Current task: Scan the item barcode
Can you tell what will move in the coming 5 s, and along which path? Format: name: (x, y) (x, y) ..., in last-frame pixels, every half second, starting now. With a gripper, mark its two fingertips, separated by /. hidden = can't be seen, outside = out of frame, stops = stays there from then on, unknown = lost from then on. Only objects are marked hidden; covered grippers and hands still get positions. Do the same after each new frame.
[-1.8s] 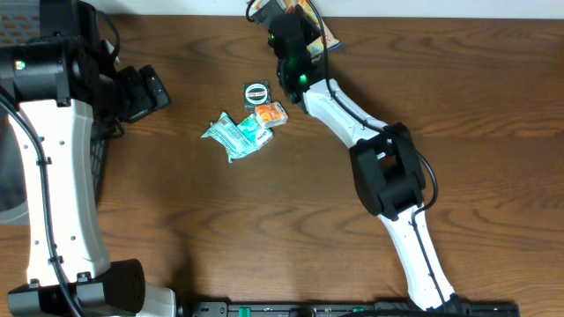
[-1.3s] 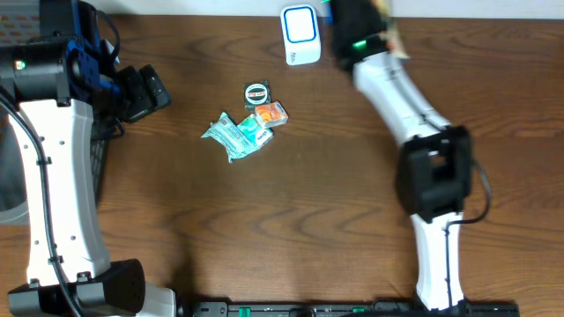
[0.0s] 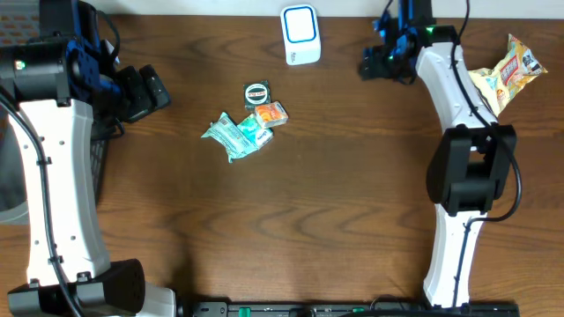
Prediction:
orange tissue pack: (271, 114) (271, 114) (271, 114) hidden hidden hidden (278, 117) (290, 128) (326, 146) (328, 144) (335, 146)
robot's right gripper: (357, 70)/(384, 69) (256, 96)/(274, 91) (265, 107)/(280, 104) (262, 113)/(282, 108) (253, 115)/(273, 110) (298, 136)/(310, 132) (267, 92)/(283, 90) (295, 127)/(310, 124) (317, 137)/(343, 130) (314, 132)/(330, 131) (327, 149)/(331, 149)

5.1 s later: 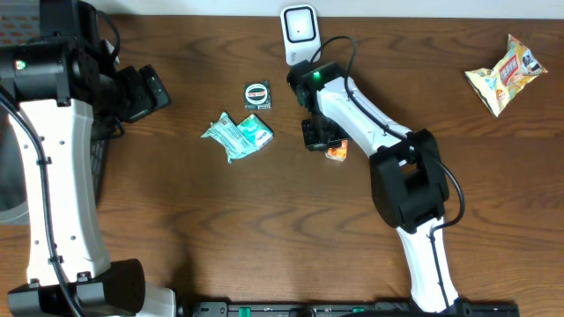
orange tissue pack: (337, 146) (310, 160) (303, 179) (303, 179) (303, 179) (303, 177) (302, 173) (322, 137) (330, 122) (328, 123) (324, 125)
robot's right gripper: (330, 149)/(331, 149) (309, 138)/(309, 138) (303, 164)/(315, 161) (295, 172)/(329, 152) (299, 161)/(325, 154) (296, 174)/(311, 172) (305, 180)/(305, 180) (334, 122)/(334, 122) (333, 122)/(333, 122) (327, 127)/(327, 127) (325, 127)/(325, 127)

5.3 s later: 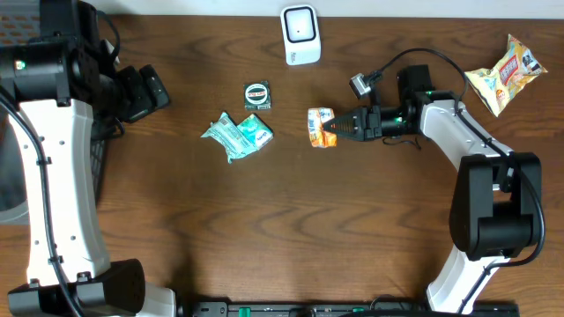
yellow snack bag: (508, 76) (508, 76) (508, 76) (508, 76) (508, 76) (508, 76) (508, 76) hidden (533, 82) stops
orange tissue pack: (322, 127) (322, 137) hidden hidden hidden (428, 60) (453, 91) (493, 109) (510, 116) stops
teal tissue pack: (255, 131) (255, 131) (255, 131) (255, 131) (255, 131) (255, 131) (255, 131) (255, 131) (255, 131) (255, 131) (265, 137)
robot's right gripper: (324, 127)/(324, 127) (325, 133)/(325, 133) (324, 37)/(324, 37) (313, 22)/(313, 22) (319, 12)/(319, 12) (441, 54)/(441, 54) (463, 86)/(463, 86) (496, 81)/(540, 90) (346, 88)/(363, 91) (255, 119)/(274, 112) (261, 132)/(265, 131)

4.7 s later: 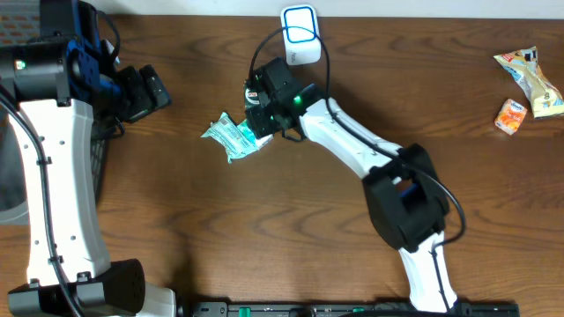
teal tissue pack: (255, 131) (272, 140) (290, 149) (308, 158) (318, 150) (329, 142) (339, 136) (338, 138) (329, 112) (319, 23) hidden
robot's right gripper: (250, 125)/(269, 117) (278, 141)/(278, 141) (303, 150)/(341, 143) (304, 155)/(324, 157) (310, 164)/(310, 164) (332, 145)/(332, 145) (343, 138)/(343, 138) (340, 141)/(340, 141) (332, 153)/(332, 153) (321, 14)/(321, 14) (310, 1)/(310, 1)

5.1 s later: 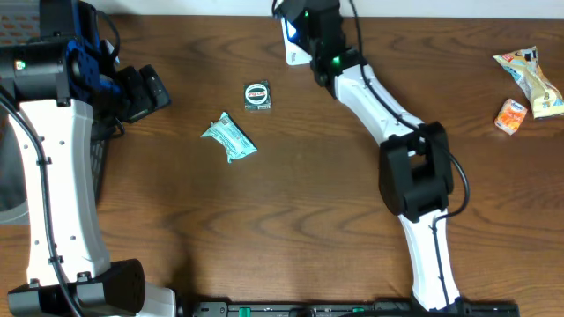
teal tissue pack: hidden (285, 17) hidden (495, 97) (498, 83) stops
dark green box with round white logo: (256, 95) (256, 95) (256, 95) (256, 95) (256, 95) (256, 95) (256, 95) (256, 95) hidden hidden (316, 154)
robot's right gripper: (307, 10)/(307, 10) (312, 24)/(312, 24) (405, 29)/(405, 29) (493, 70)/(499, 69) (452, 73)/(496, 75) (321, 56)/(346, 58) (226, 66)/(264, 55) (240, 90)/(270, 83) (244, 96)/(272, 90) (266, 109)/(284, 104) (294, 149)/(330, 134)

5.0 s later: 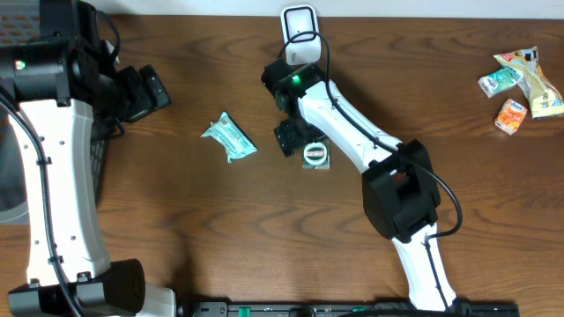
dark green box with round white logo: (316, 154) (316, 158) (316, 158) (317, 159) (320, 162) (320, 160) (321, 139) (321, 116) (322, 95) hidden hidden
robot's right gripper: (294, 149)/(330, 134) (305, 151)/(344, 141) (311, 143)/(342, 148) (306, 157)/(334, 160) (306, 164)/(331, 167) (306, 164)/(325, 172) (318, 119)/(324, 139) (313, 116)/(318, 136) (311, 65)/(331, 74) outside/(319, 3) (290, 4)/(313, 8)

